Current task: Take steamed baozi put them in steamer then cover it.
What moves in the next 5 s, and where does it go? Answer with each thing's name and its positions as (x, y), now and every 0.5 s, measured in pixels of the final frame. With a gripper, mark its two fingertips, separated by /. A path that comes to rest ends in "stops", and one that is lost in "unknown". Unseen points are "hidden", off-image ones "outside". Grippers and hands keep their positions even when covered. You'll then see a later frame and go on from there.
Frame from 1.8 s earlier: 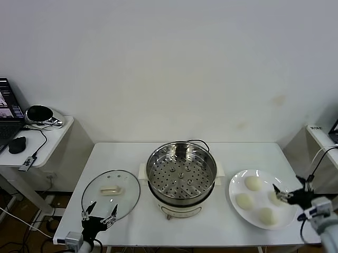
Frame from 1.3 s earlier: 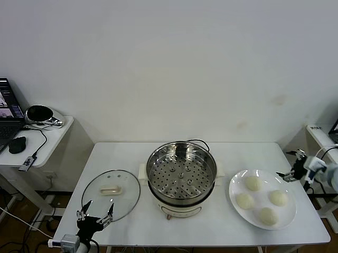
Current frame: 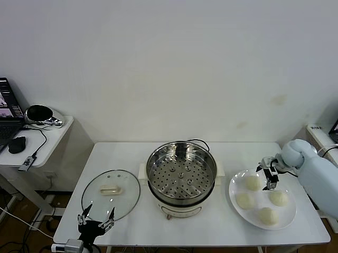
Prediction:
white baozi: (253, 183) (253, 183) (253, 183) (253, 181) (250, 164) (221, 134) (191, 133) (183, 146) (178, 153) (177, 156) (177, 157)
robot's left gripper: (93, 203)/(115, 206) (93, 203)/(115, 206) (94, 203)/(117, 207) (95, 204)/(118, 207) (95, 202)/(118, 206) (91, 200)/(113, 203) (89, 203)/(112, 205) (89, 204)/(112, 206) (84, 204)/(108, 205) stops
robot's right gripper: (256, 172)/(261, 190) (253, 175)/(258, 192) (254, 177)/(257, 190) (255, 174)/(257, 185) (247, 151)/(250, 162) (209, 121)/(214, 132) (183, 133)/(195, 140) (175, 144)/(188, 146) (172, 152)/(184, 154) (170, 154)/(185, 156) (172, 146)/(190, 153)

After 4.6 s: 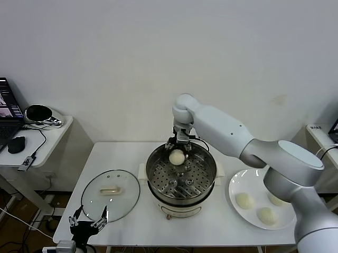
white baozi: (245, 201) (245, 201) (245, 201) (245, 201) (245, 201) (245, 201) (245, 201) (245, 200) (244, 190) (227, 164) (200, 157)
robot's left gripper: (84, 204)/(108, 205) (85, 205)/(108, 206) (86, 205)/(109, 207) (87, 206)/(110, 208) (87, 209)/(110, 210) (89, 210)/(112, 212) (90, 211)/(112, 213) (91, 212)/(113, 213) (93, 210)/(115, 212) (91, 203)/(113, 205) (89, 200)/(112, 201)
robot's right gripper: (169, 154)/(187, 156) (174, 143)/(193, 153) (214, 141)/(225, 159) (240, 159)/(246, 179) (242, 178)/(246, 197) (242, 188)/(247, 207) (242, 191)/(247, 210) (244, 194)/(247, 208) (248, 182)/(251, 195) (226, 150)/(229, 163) (191, 151)/(195, 164)

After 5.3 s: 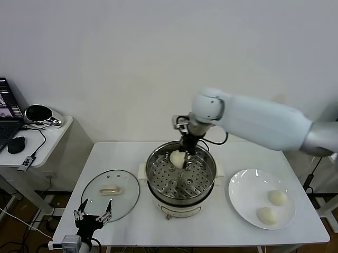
white baozi: (180, 160) (165, 170) (161, 173) stops
white baozi: (268, 216) (268, 216) (268, 216) (268, 216) (268, 216) (268, 216) (268, 216) (268, 216) (268, 216) (267, 215) (262, 203)
robot's left gripper: (89, 197)/(112, 199) (89, 196)/(113, 198) (91, 196)/(114, 197) (92, 196)/(115, 198) (92, 203)/(115, 204) (91, 206)/(114, 208) (92, 207)/(115, 208) (92, 207)/(115, 209) (93, 208)/(116, 209) (94, 206)/(117, 208) (94, 205)/(117, 206)
robot's right gripper: (176, 157)/(179, 170) (162, 167)/(166, 179) (160, 164)/(163, 181) (183, 145)/(189, 163) (234, 155)/(242, 174) (252, 186)/(263, 206) (260, 198)/(271, 218) (264, 202)/(274, 222) (266, 206)/(275, 225) (267, 210)/(272, 223) (266, 200)/(270, 212)

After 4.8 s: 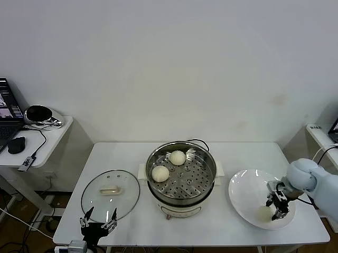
white baozi: (265, 214) (258, 187) (214, 146) (195, 158) (182, 171) (180, 183) (178, 188) stops
robot's left gripper: (95, 206)/(117, 207) (94, 202)/(117, 203) (90, 199)/(114, 199) (85, 199)/(109, 199) (86, 200)/(109, 199) (86, 198)/(110, 198) (87, 198)/(110, 198) (89, 198)/(112, 199) (94, 200)/(116, 201) (94, 203)/(117, 204) (94, 205)/(116, 206)
robot's right gripper: (267, 207)/(272, 219) (253, 173)/(256, 184) (208, 139)/(213, 149) (180, 154)/(191, 160) (177, 170)/(189, 170) (172, 185)/(185, 184) (169, 184)/(188, 183) (188, 151)/(208, 161) (240, 147)/(249, 166) (264, 169)/(270, 187) (276, 182)/(281, 200)

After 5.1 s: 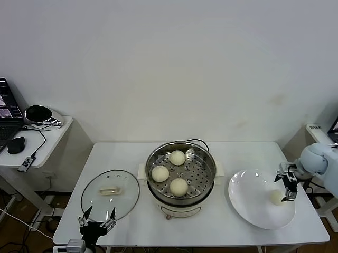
white baozi: (278, 198) (278, 198) (278, 196) (277, 195) (252, 171) (225, 148) (199, 151) (193, 164) (193, 169) stops
robot's left gripper: (93, 205)/(116, 206) (93, 205)/(116, 206) (93, 205)/(116, 206) (93, 205)/(116, 205) (92, 202)/(115, 203) (91, 197)/(114, 198) (89, 196)/(112, 197) (88, 197)/(111, 197) (88, 197)/(112, 197) (91, 197)/(114, 198) (94, 197)/(117, 197)
robot's right gripper: (276, 182)/(282, 201) (276, 187)/(281, 205) (276, 188)/(281, 206) (276, 189)/(280, 202) (263, 168)/(266, 181) (221, 141)/(224, 154) (198, 147)/(202, 159) (192, 160)/(197, 172) (192, 162)/(198, 176) (196, 147)/(200, 165) (213, 117)/(206, 136)

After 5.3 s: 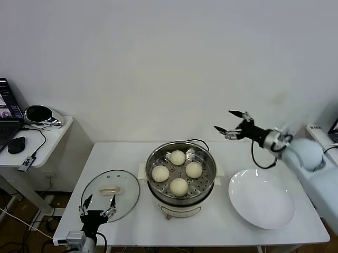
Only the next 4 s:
robot's left gripper: (94, 194)/(116, 194) (84, 183)/(107, 189) (97, 181)/(107, 194) (103, 180)/(107, 193) (104, 176)/(108, 190) (104, 171)/(107, 185) (103, 171)/(107, 184) (104, 174)/(107, 182) (105, 178)/(105, 179)
robot's right gripper: (230, 111)/(216, 124) (265, 149)/(247, 150) (276, 169)/(258, 168) (278, 176)/(260, 173) (276, 180)/(258, 178) (275, 183)/(257, 180) (273, 186)/(254, 183) (270, 187)/(252, 186) (268, 187)/(250, 186)

